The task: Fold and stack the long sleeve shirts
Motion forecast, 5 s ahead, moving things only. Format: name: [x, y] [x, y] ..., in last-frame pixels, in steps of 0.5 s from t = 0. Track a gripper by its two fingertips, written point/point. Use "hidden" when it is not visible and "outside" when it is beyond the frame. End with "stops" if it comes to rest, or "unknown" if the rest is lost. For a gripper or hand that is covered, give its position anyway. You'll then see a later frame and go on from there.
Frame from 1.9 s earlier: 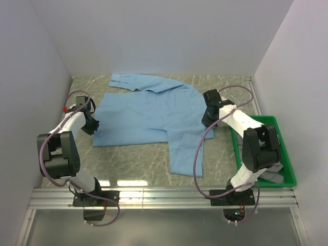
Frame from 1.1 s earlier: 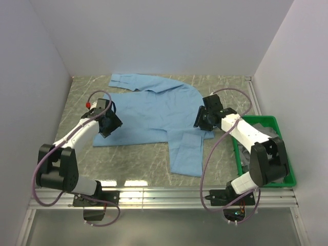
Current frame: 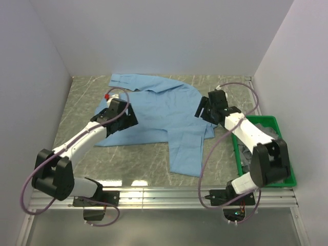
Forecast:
light blue long sleeve shirt: [158, 118] [158, 118] [158, 118] [158, 118] [158, 117] [157, 116] [156, 113] [155, 110] [156, 108] [155, 109] [153, 113]
robot's left gripper: [120, 127]/[135, 122] [169, 124]/[182, 128] [183, 133]/[191, 137] [186, 139]/[190, 141] [188, 131]/[188, 131] [185, 126]/[185, 126] [182, 103]/[182, 103] [177, 67]/[177, 67] [175, 50]/[175, 50] [180, 61]/[180, 61] [171, 99]/[171, 99]
robot's right gripper: [197, 115]/[208, 120] [209, 116]/[222, 122] [215, 119]/[227, 127] [211, 122]/[223, 128] [203, 126]/[215, 130] [195, 122]/[206, 122] [194, 122]/[205, 121] [195, 101]/[206, 101] [196, 93]/[208, 93] [197, 95]/[209, 96] [197, 104]/[208, 103]

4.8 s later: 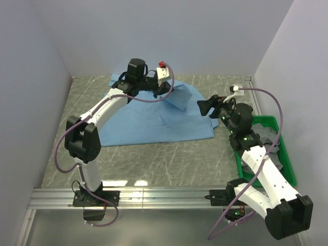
robot's left gripper: [174, 90]/[174, 90] [160, 129]/[161, 134] [132, 103]/[144, 109] [98, 112]/[115, 109] [94, 114]/[111, 110] [94, 114]/[111, 110] [94, 114]/[111, 110] [87, 116]/[104, 109] [83, 117]/[101, 108] stops
robot's right gripper: [198, 101]/[210, 101] [182, 121]/[194, 119] [163, 135]/[173, 127] [157, 150]/[163, 140] [157, 149]/[161, 142] [160, 144]/[160, 144] [157, 138]/[157, 138] [138, 118]/[138, 118] [123, 128]/[123, 128] [116, 125]/[116, 125] [113, 126]/[113, 126]

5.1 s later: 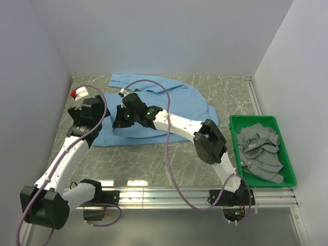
light blue long sleeve shirt: [153, 113] [153, 113] [153, 113] [153, 113] [153, 113] [153, 113] [153, 114] [153, 118] [153, 125] stops
robot's left gripper: [84, 117]/[101, 108] [86, 116]/[103, 108] [102, 118]/[117, 109] [104, 141]/[114, 129] [98, 146]/[107, 132] [110, 128]/[123, 118] [113, 136]/[125, 127] [110, 141]/[122, 131] [110, 146]/[122, 135] [148, 126]/[158, 119] [155, 130]/[162, 125]
robot's right gripper: [113, 127]/[113, 127] [112, 133]/[118, 132] [159, 113]/[165, 115] [191, 130]/[196, 134] [204, 127]/[209, 131] [183, 110]/[189, 112] [187, 124]/[194, 124] [191, 130]/[198, 131] [187, 137]/[194, 138] [171, 128]/[174, 129] [179, 136]/[183, 137]

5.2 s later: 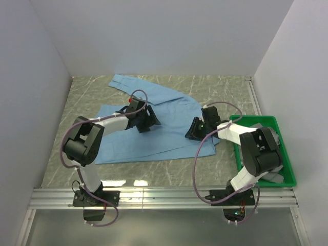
robot's left gripper: [150, 129]/[160, 123] [118, 118]/[132, 111] [113, 138]/[127, 130] [99, 127]/[113, 117] [98, 115]/[106, 106] [100, 118]/[106, 109] [100, 116]/[106, 109] [101, 115]/[102, 114] stops
robot's right gripper: [186, 136]/[189, 137] [180, 119]/[188, 119] [185, 136]/[193, 135] [186, 128]/[195, 128] [188, 124]/[199, 124] [187, 125]/[198, 124] [185, 124]/[196, 124] [187, 110]/[196, 110] [189, 102]/[197, 102] [191, 103]/[198, 103] [191, 105]/[196, 105]

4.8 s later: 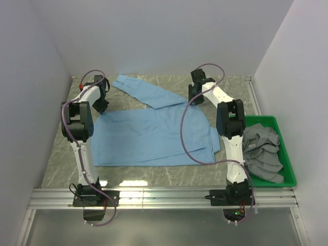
robot's left gripper: [101, 114]/[102, 114] [100, 116]/[101, 115] [97, 119]/[98, 118] [97, 118]/[97, 118] [97, 118]/[97, 118] [95, 115]/[95, 115] [94, 112]/[94, 112] [92, 118]/[92, 118] [90, 134]/[94, 129] [85, 131]/[95, 118] [102, 127]/[111, 119]
robot's right gripper: [191, 104]/[196, 104] [189, 106]/[195, 106] [184, 108]/[189, 108] [188, 106]/[188, 106] [191, 100]/[191, 100] [194, 98]/[194, 98] [195, 99]/[195, 99] [196, 108]/[196, 108] [195, 121]/[197, 122] [188, 114]/[194, 115] [183, 115]/[188, 115]

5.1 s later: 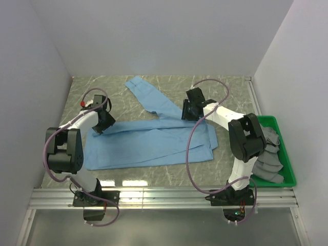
robot's left gripper: [103, 132]/[111, 125] [103, 140]/[111, 133] [95, 129]/[109, 119] [94, 133]/[110, 125] [96, 131]/[112, 124] stops
robot's right gripper: [183, 118]/[188, 119] [187, 126]/[192, 127] [179, 102]/[188, 102] [168, 104]/[177, 103] [168, 109]/[176, 108] [172, 109]/[172, 109] [171, 105]/[171, 105] [172, 128]/[172, 128] [172, 113]/[179, 110] [169, 108]/[176, 107] [168, 111]/[174, 111]

